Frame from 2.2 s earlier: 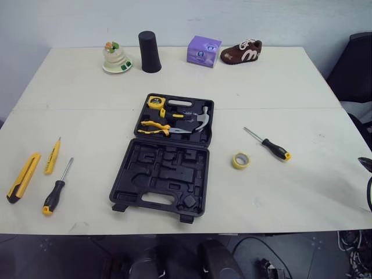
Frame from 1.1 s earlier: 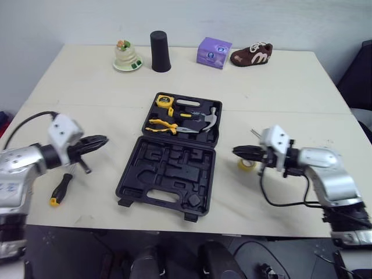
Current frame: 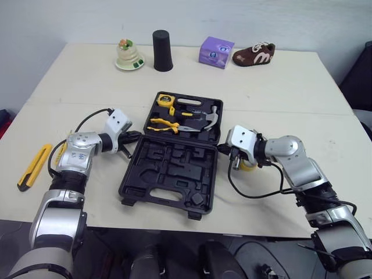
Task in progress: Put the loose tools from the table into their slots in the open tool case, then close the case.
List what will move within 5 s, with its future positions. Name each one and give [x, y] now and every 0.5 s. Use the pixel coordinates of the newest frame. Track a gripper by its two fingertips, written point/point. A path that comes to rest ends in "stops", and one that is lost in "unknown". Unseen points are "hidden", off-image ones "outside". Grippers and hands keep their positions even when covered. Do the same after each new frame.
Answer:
black plastic tool case: [174, 153] [174, 160] [176, 167] [174, 168] [171, 169] [165, 171] [164, 172] [169, 170] [172, 169] [173, 169] [176, 169]
black and yellow flathead screwdriver: hidden hidden hidden hidden [60, 186] [52, 192] [50, 193] [57, 188] [60, 181] [59, 169] [102, 144]
black and yellow Phillips screwdriver: [281, 150] [279, 150] [278, 149] [279, 150] [276, 149] [268, 147] [267, 147] [273, 150] [277, 152] [280, 153] [283, 154]
yellow voltage tester pen: [62, 150] [61, 149] [61, 148] [62, 149] [58, 153] [48, 158] [47, 159] [54, 154] [59, 151] [62, 150] hidden
yellow utility knife: [35, 167] [33, 168] [32, 169] [33, 169] [29, 172] [20, 180] [18, 180] [25, 174] [31, 170] [33, 169] [37, 165]
left gripper: [142, 134]/[142, 137] [141, 142]/[141, 146] [139, 152]/[139, 155] [94, 141]/[102, 149] [67, 135]/[80, 145] outside outside [20, 197]/[38, 202] [52, 188]/[74, 192] [57, 178]/[64, 183] [93, 153]/[98, 158]
right gripper: [217, 146]/[217, 149] [216, 149]/[216, 152] [216, 153]/[216, 156] [253, 132]/[250, 144] [313, 125]/[302, 143] [348, 130]/[328, 150] [292, 119]/[276, 144] [242, 116]/[235, 150] [220, 126]/[219, 164] [216, 127]/[214, 167] [228, 138]/[227, 175]

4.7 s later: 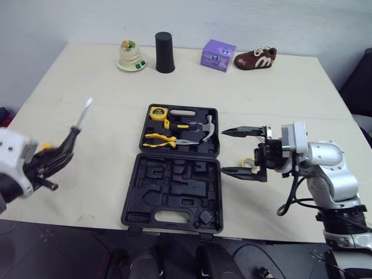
black and yellow flathead screwdriver: [72, 135] [117, 149] [162, 162] [163, 162] [164, 160] [165, 160] [163, 162] [162, 163] [161, 165] [159, 166] [158, 166]
black and yellow Phillips screwdriver: [283, 154] [283, 153] [283, 153] [283, 153] [284, 153] [284, 153] [283, 155] [282, 157] [280, 158] [277, 157] [275, 156]
yellow voltage tester pen: hidden hidden hidden hidden hidden [68, 146] [70, 148] [70, 151] [68, 153] [64, 155] [61, 158]
yellow utility knife: [37, 166] [37, 165] [37, 164] [37, 163] [38, 163] [39, 163] [42, 165] [42, 169] [40, 172] [36, 174] [33, 176]
left gripper: [64, 149]/[73, 155] [108, 154]/[111, 160] [152, 159]/[148, 166] [152, 158]/[148, 165] [165, 140]/[167, 152] [175, 151]/[175, 157] [176, 157]/[175, 160] [159, 150]/[161, 156] [144, 143]/[148, 152] outside outside
right gripper: [221, 133]/[220, 170] [232, 141]/[230, 177] [242, 150]/[239, 184] [244, 153]/[241, 187] [243, 153]/[240, 187] [243, 153]/[240, 187] [244, 153]/[240, 187] [273, 144]/[261, 174] [307, 139]/[286, 163] [332, 148]/[307, 165] [349, 156]/[321, 166]

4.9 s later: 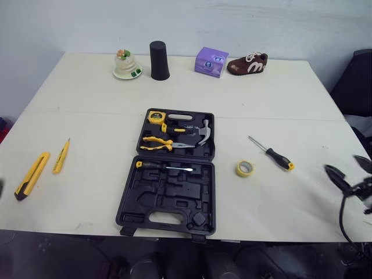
black and yellow Phillips screwdriver: [275, 156] [277, 155] [275, 151] [248, 143] [186, 167] [182, 174] [181, 172] [181, 176] [181, 179] [183, 179] [185, 180]
yellow voltage tester pen: [61, 158] [61, 158] [60, 158] [57, 159] [56, 158] [53, 159] [50, 160] [49, 161] [49, 161] [51, 161] [54, 160]
yellow utility knife: [33, 176] [32, 176] [31, 177] [28, 178] [27, 178] [24, 180] [21, 182] [19, 183] [20, 182] [21, 182] [24, 181]
left gripper: outside outside [156, 155]/[166, 193] [144, 160]/[156, 194] [108, 175]/[123, 203] [103, 180]/[117, 209] [104, 178]/[119, 206] [100, 173]/[117, 200] [105, 170]/[121, 197] [93, 167]/[113, 191] [66, 161]/[92, 182]
right gripper: [353, 156]/[324, 166] [319, 156]/[299, 168] [289, 153]/[277, 165] [262, 145]/[256, 155] [204, 162]/[203, 175] [195, 169]/[195, 179] [193, 168]/[193, 178] [192, 162]/[194, 182] [180, 169]/[181, 182] [187, 168]/[186, 173] [211, 154]/[209, 162]

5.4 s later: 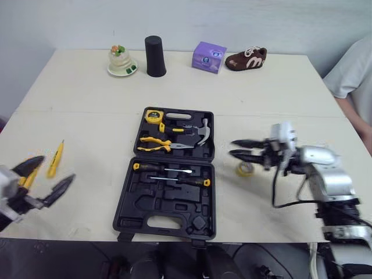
black plastic tool case: [169, 174] [164, 174] [157, 176] [158, 175] [164, 173] [166, 172] [168, 172] [169, 172] stops
black and yellow flathead screwdriver: [156, 169] [149, 169] [142, 171] [143, 171] [151, 168] [153, 167] [155, 166] [157, 165] stops
black and yellow Phillips screwdriver: [187, 181] [181, 180] [174, 181] [174, 180] [181, 179] [184, 179] [185, 178] [187, 179] stops
yellow voltage tester pen: [56, 160] [47, 164] [37, 171] [38, 170] [49, 162] [53, 159] [59, 155] [96, 154] [150, 169] [162, 185] [154, 181]
yellow utility knife: [26, 181] [17, 186] [8, 194] [8, 193] [20, 183] [25, 179] [28, 177] [30, 175] hidden [30, 174] [32, 172]
left gripper: [45, 157]/[75, 175] outside outside outside [20, 183]/[50, 180] [38, 172]/[62, 169] [51, 162]/[67, 161] [88, 157]/[93, 164] [141, 164]/[137, 177] [154, 180]/[151, 189] [146, 177]/[143, 185]
right gripper: [231, 142]/[228, 152] [361, 122]/[336, 140] [359, 138]/[346, 152] [287, 118]/[273, 140] [226, 122]/[221, 156] [212, 121]/[208, 159] [209, 119]/[204, 159] [217, 127]/[214, 165] [231, 140]/[229, 176] [234, 143]/[231, 179] [238, 149]/[237, 185]

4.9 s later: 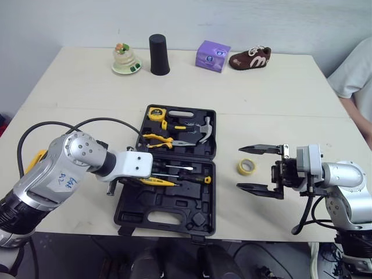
black plastic tool case: [170, 171] [175, 170] [172, 170] [171, 170] [171, 171] [171, 173] [171, 176] [170, 174] [163, 174] [162, 174] [165, 173]
black and yellow flathead screwdriver: [158, 165] [162, 163] [160, 164] [159, 164] [159, 165] [159, 167] [159, 169] [157, 168] [149, 169] [148, 169] [151, 168]
black and yellow Phillips screwdriver: [188, 178] [192, 177] [190, 177] [188, 177] [188, 178] [189, 179] [189, 180] [187, 180] [180, 180] [179, 180] [182, 180]
yellow voltage tester pen: [153, 181] [159, 181] [156, 181] [154, 182] [154, 183] [154, 184] [155, 186] [153, 186] [147, 187] [145, 188] [149, 187]
yellow utility knife: [31, 173] [37, 169] [33, 172] [31, 174] [32, 175] [34, 178] [37, 180] [28, 181] [17, 188] [14, 189] [18, 185]
left gripper: [145, 177]/[142, 185] [150, 177]/[146, 185] [152, 162]/[152, 180] [162, 177]/[160, 180] [162, 178]/[159, 181] [159, 178]/[156, 181] [156, 177]/[152, 181] [0, 163]/[22, 166] outside outside [0, 201]/[26, 202]
right gripper: [238, 149]/[237, 185] [238, 149]/[237, 184] [235, 143]/[232, 177] [230, 143]/[227, 178] [231, 143]/[228, 177] [238, 142]/[235, 176] [246, 141]/[242, 174] [363, 128]/[335, 147] [371, 148]/[365, 163] [300, 115]/[278, 135] [236, 118]/[229, 155]

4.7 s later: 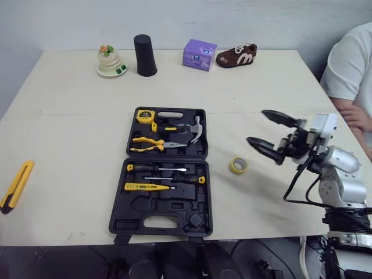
black plastic tool case: [164, 174] [166, 173] [168, 173] [170, 172] [172, 172] [170, 172] [171, 172] [171, 172] [172, 173] stops
black and yellow flathead screwdriver: [150, 168] [152, 168] [154, 167] [157, 167] [159, 166] stops
black and yellow Phillips screwdriver: [181, 180] [183, 180] [185, 179] [187, 179] [189, 179] stops
yellow voltage tester pen: [148, 187] [149, 187] [152, 186] [154, 185] [156, 184] [154, 184] [155, 184] [155, 184] [155, 185] stops
yellow utility knife: [17, 187] [19, 184] [42, 174] [65, 165] [88, 156] [144, 177] [163, 196] [166, 199] [167, 201] stops
left gripper: outside [0, 201]/[26, 202] [26, 188]/[47, 192] [52, 174]/[67, 182] [78, 161]/[88, 172] [134, 170]/[136, 190] [154, 190]/[151, 205] [157, 194]/[154, 208] [163, 187]/[162, 208] [171, 189]/[170, 205] [175, 196]/[174, 200]
right gripper: [262, 111]/[246, 138] [219, 123]/[217, 166] [225, 132]/[224, 173] [231, 140]/[231, 180] [237, 149]/[238, 187] [245, 159]/[247, 197] [241, 163]/[243, 201] [238, 162]/[240, 200] [236, 160]/[237, 197] [235, 162]/[236, 199] [234, 164]/[235, 201]

